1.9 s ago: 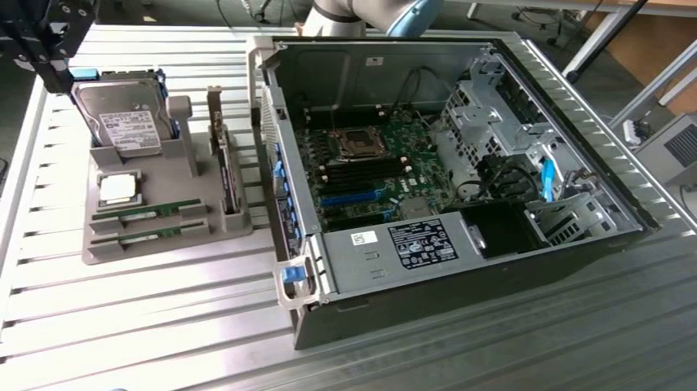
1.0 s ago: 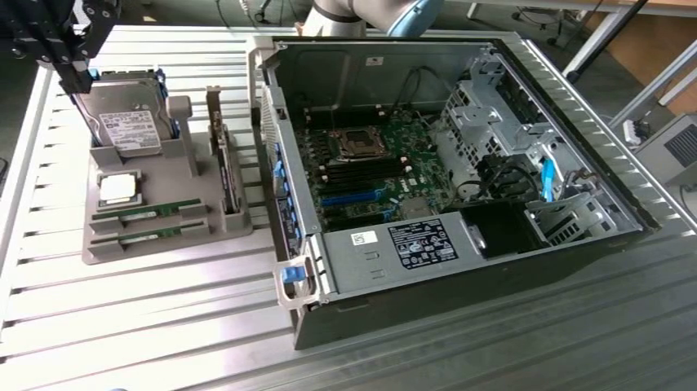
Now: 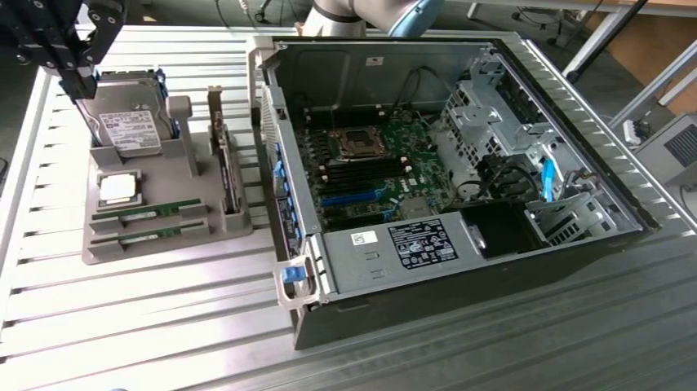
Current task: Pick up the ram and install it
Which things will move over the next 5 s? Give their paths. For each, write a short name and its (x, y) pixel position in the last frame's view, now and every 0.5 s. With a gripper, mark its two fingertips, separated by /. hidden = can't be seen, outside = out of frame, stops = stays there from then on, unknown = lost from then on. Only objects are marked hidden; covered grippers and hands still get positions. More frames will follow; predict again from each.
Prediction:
black two-finger gripper: (80, 99)/(90, 97) (82, 102)/(92, 101) (85, 106)/(96, 105) (89, 111)/(100, 109) (94, 115)/(105, 114) (99, 119)/(110, 118) (103, 124)/(114, 123) stops

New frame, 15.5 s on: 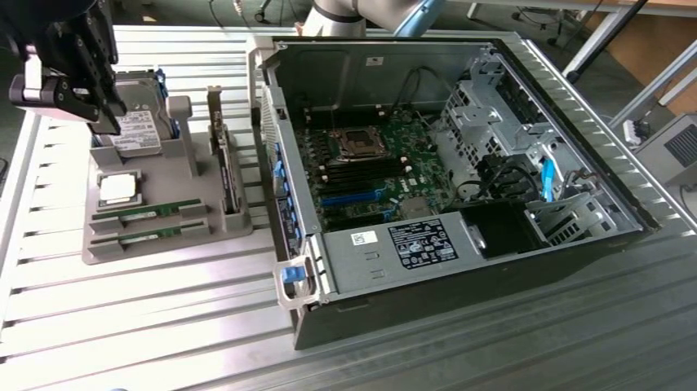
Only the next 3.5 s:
black two-finger gripper: (107, 134)/(117, 115) (107, 141)/(117, 124) (108, 149)/(118, 131) (111, 155)/(120, 138) (112, 157)/(121, 140) (113, 159)/(122, 142) stops

